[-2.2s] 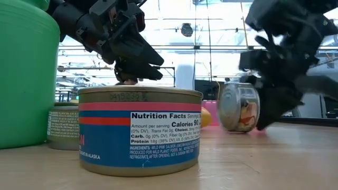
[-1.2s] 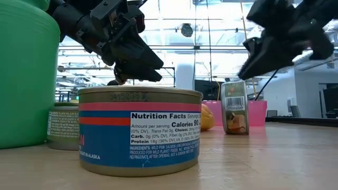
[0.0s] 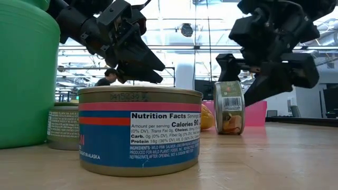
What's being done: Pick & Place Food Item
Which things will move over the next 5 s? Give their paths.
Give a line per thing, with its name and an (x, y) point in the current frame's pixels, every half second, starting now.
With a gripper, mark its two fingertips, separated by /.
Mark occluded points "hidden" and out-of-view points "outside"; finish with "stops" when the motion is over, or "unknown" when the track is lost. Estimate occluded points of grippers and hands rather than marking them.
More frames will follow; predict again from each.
green tuna can with barcode: (229, 108) (218, 108) (218, 108) (219, 108) (221, 87) (219, 93) (218, 99) (217, 104) (219, 107) hidden hidden
robot's right gripper: (236, 109)/(213, 100) (226, 95)/(204, 86) (225, 94)/(202, 87) (224, 110)/(201, 102) (221, 79)/(211, 80) (211, 59)/(215, 59) (215, 96)/(219, 98) (214, 103)/(217, 105) (215, 104)/(219, 106) (213, 98)/(218, 96) (217, 97)/(222, 93)

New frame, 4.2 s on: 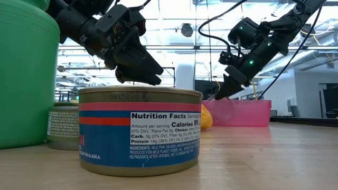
olive green tuna can: (83, 127) (83, 127) (83, 127) (83, 127) (60, 130) (46, 131) stops
orange fruit: hidden hidden hidden hidden (123, 108) hidden hidden hidden hidden hidden (196, 111)
yellow bread roll: (194, 116) (194, 116) (194, 116) (194, 116) (194, 116) (194, 116) (194, 116) (197, 116) (201, 116) (209, 115) (229, 116)
robot's left gripper: (160, 82)/(162, 72) (160, 82)/(162, 72) (160, 82)/(162, 72) (159, 84)/(160, 71) (120, 81)/(107, 74) (84, 97)/(82, 97) (96, 109)/(96, 109) (143, 100)/(143, 100) (143, 83)/(144, 83) (85, 104)/(85, 104) (133, 103)/(133, 103)
robot's right gripper: (214, 102)/(218, 102) (216, 98)/(222, 95) (211, 87)/(215, 86) (224, 33)/(214, 43) (225, 37)/(215, 45) stops

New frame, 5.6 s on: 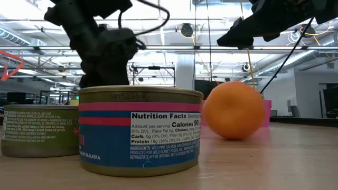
orange fruit: (233, 110) (249, 109) (236, 110) (223, 110) (220, 110) stops
blue salmon can: hidden hidden hidden hidden hidden hidden hidden hidden (112, 91) (146, 54) (168, 32)
robot's left gripper: (120, 108)/(129, 102) (102, 116)/(112, 113) (76, 120)/(82, 121) (69, 113)/(73, 115) (91, 75)/(95, 66) (89, 84)/(107, 68) (98, 102)/(119, 90) (92, 119)/(109, 117) (100, 111)/(105, 110) (151, 45)/(147, 52) (172, 31)/(168, 45)
robot's right gripper: (226, 40)/(216, 48) (226, 39)/(216, 47) (226, 39)/(216, 47) (226, 39)/(216, 47) (226, 39)/(216, 47) (225, 38)/(216, 47) (222, 40)/(214, 48) (221, 41)/(214, 48) (221, 41)/(214, 48) (220, 40)/(214, 49) (195, 54)/(193, 70)

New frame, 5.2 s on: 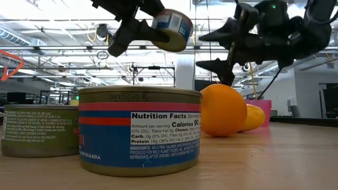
pink plastic bin: (237, 113) (237, 113) (237, 113) (237, 113) (237, 113) (237, 113) (237, 113) (237, 113) (237, 113) (249, 113) (257, 113)
blue salmon can: (172, 30) (176, 24) (178, 25) (179, 21) (182, 16) (182, 11) (181, 7) (179, 14) (194, 53) hidden hidden
robot's left gripper: (174, 24)/(169, 40) (179, 18)/(174, 34) (181, 18)/(176, 34) (182, 18)/(177, 34) (184, 4)/(180, 21) (183, 10)/(178, 27) outside/(181, 21) outside/(184, 9) (161, 27)/(168, 30) (141, 49)/(147, 45) (143, 44)/(149, 39)
robot's right gripper: (198, 44)/(194, 67) (194, 17)/(186, 45) (190, 21)/(184, 49) (184, 25)/(181, 43) (189, 11)/(180, 46) (192, 4)/(184, 29) outside/(184, 21) (191, 2)/(184, 22) (195, 43)/(194, 57) (222, 88)/(226, 97) (222, 90)/(227, 101)

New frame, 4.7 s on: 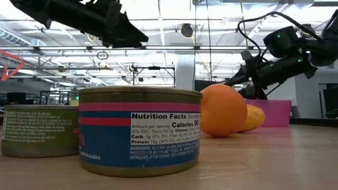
robot's right gripper: (222, 90)/(227, 99) (221, 87)/(227, 100) (221, 79)/(226, 90) (229, 89)/(237, 89) (235, 91)/(243, 91) (232, 101)/(239, 100) (229, 93)/(234, 98) (231, 103)/(237, 107) (233, 106)/(242, 108) (224, 96)/(232, 99) (229, 100)/(238, 101)

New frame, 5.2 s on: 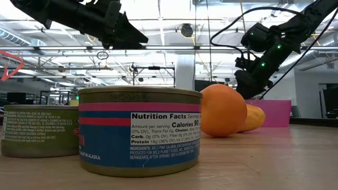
yellow bread roll: (239, 117) (239, 117) (239, 117) (231, 105) (218, 84) (207, 60) (206, 25) (207, 17) (208, 17) (169, 33) (121, 70)
robot's left gripper: (143, 47)/(149, 40) (143, 47)/(149, 40) (142, 48)/(149, 39) (142, 48)/(149, 39) (142, 49)/(149, 41) (146, 37)/(152, 26) (178, 27)/(180, 9) (203, 26)/(204, 6) (203, 25)/(203, 12) (175, 21)/(179, 14) (118, 67)/(126, 67)
robot's right gripper: (232, 103)/(241, 103) (232, 106)/(241, 105) (213, 72)/(211, 84) (232, 102)/(226, 105) (234, 134)/(230, 129) (215, 59)/(213, 62) (214, 29)/(210, 36) (218, 27)/(212, 34) (219, 29)/(213, 36) (226, 21)/(217, 33) (235, 15)/(226, 30)

